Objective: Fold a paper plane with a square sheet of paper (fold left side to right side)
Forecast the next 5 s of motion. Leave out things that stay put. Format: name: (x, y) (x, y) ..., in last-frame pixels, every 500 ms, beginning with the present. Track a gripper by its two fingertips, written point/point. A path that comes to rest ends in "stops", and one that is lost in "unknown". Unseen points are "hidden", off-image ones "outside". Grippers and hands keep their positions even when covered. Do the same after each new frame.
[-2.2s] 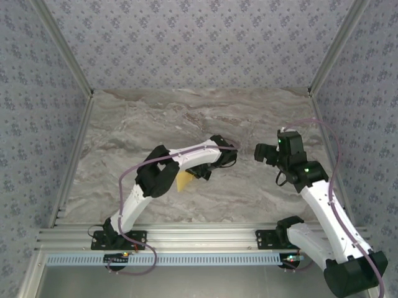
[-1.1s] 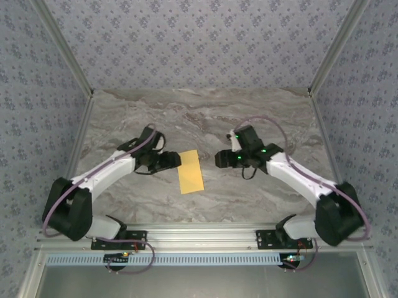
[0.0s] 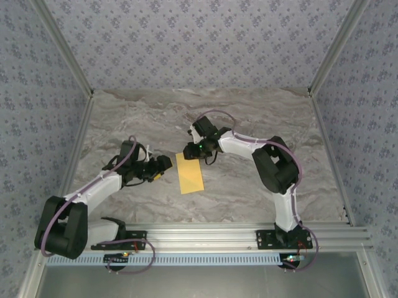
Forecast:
robot's left gripper: (164, 173)/(173, 165) (174, 178)/(183, 172) (178, 176)/(187, 169) (179, 177)/(188, 171) (179, 177)/(190, 173) (177, 177)/(188, 173) (178, 177)/(188, 174) (180, 177)/(188, 174) (181, 174)/(186, 172) (186, 170)/(186, 170) (187, 169)/(188, 169)
robot's right gripper: (186, 157)/(191, 157) (191, 160)/(195, 160) (192, 160)/(195, 160) (192, 160)/(195, 160) (192, 160)/(195, 160) (192, 160)/(195, 160) (193, 160)/(196, 160) (193, 160)/(196, 160) (193, 160)/(196, 159) (196, 160)/(206, 157) (190, 199)/(200, 182)

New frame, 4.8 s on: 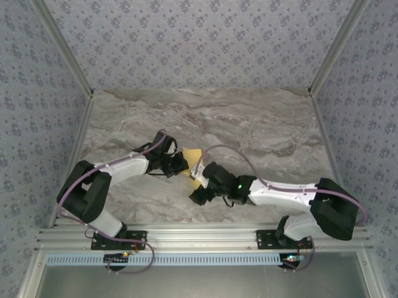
robot's left gripper: (187, 169)/(188, 169) (188, 169)/(188, 169) (187, 169)/(188, 168) (173, 165)/(180, 161) (185, 153)/(189, 151) (193, 156)/(196, 154) (193, 159)/(196, 158) stops
robot's right gripper: (192, 192)/(203, 177) (189, 192)/(196, 180) (191, 180)/(191, 180) (195, 181)/(195, 181) (193, 181)/(193, 181) (193, 182)/(193, 182) (196, 176)/(196, 176) (200, 170)/(200, 170) stops

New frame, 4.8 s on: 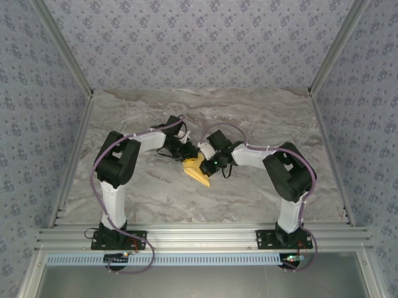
robot's left gripper: (194, 160)/(197, 159) (194, 160)/(197, 159) (194, 160)/(198, 159) (188, 150)/(193, 148) (181, 157)/(183, 155) (193, 168)/(195, 167) (191, 175)/(193, 174) stops
robot's right gripper: (202, 171)/(202, 171) (202, 171)/(202, 171) (202, 171)/(202, 171) (200, 172)/(200, 172) (200, 172)/(200, 172) (199, 172)/(199, 172) (199, 172)/(199, 172) (198, 173)/(200, 171) (198, 171)/(201, 170) (196, 185)/(199, 184) (198, 186)/(201, 185)

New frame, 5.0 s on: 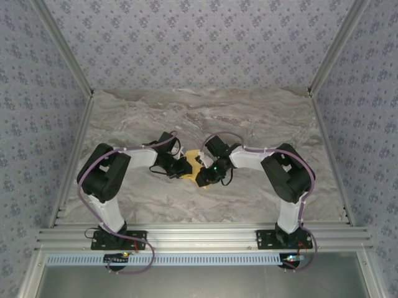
robot's left gripper: (190, 176)/(192, 175) (190, 176)/(192, 175) (190, 176)/(192, 175) (190, 176)/(192, 175) (190, 174)/(192, 174) (197, 175)/(197, 175) (198, 179)/(198, 179) (195, 180)/(195, 180) (180, 170)/(180, 170) (179, 162)/(179, 162) (192, 170)/(192, 170)
robot's right gripper: (198, 186)/(201, 185) (200, 187)/(202, 187) (205, 192)/(206, 192) (203, 185)/(203, 185) (204, 188)/(204, 188) stops

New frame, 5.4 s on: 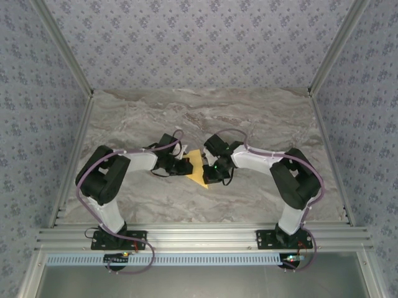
robot's left gripper: (192, 173)/(193, 173) (192, 173)/(192, 172) (193, 173)/(193, 173) (193, 173)/(193, 173) (182, 157)/(189, 156) (171, 169)/(179, 164) (172, 169)/(180, 164) (177, 169)/(186, 164) (187, 168)/(194, 164) (190, 165)/(196, 161) (190, 163)/(197, 159)
robot's right gripper: (206, 183)/(206, 183) (197, 181)/(197, 181) (202, 185)/(202, 185) (211, 189)/(211, 189) (212, 178)/(218, 177) (201, 171)/(208, 168) (200, 170)/(204, 168) (204, 169)/(204, 169) (204, 169)/(205, 168) (201, 175)/(210, 168) (198, 189)/(207, 179)

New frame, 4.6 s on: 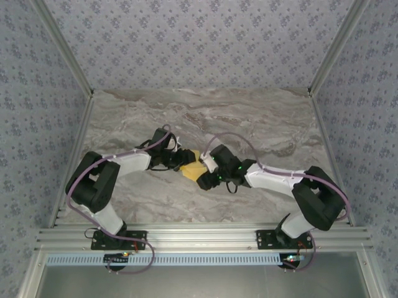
robot's left gripper: (190, 165)/(196, 161) (190, 163)/(197, 158) (190, 163)/(196, 159) (190, 163)/(196, 158) (189, 162)/(196, 157) (186, 156)/(194, 150) (175, 162)/(184, 155) (187, 170)/(193, 166) (187, 168)/(193, 164) (183, 169)/(187, 166) (188, 170)/(192, 166)

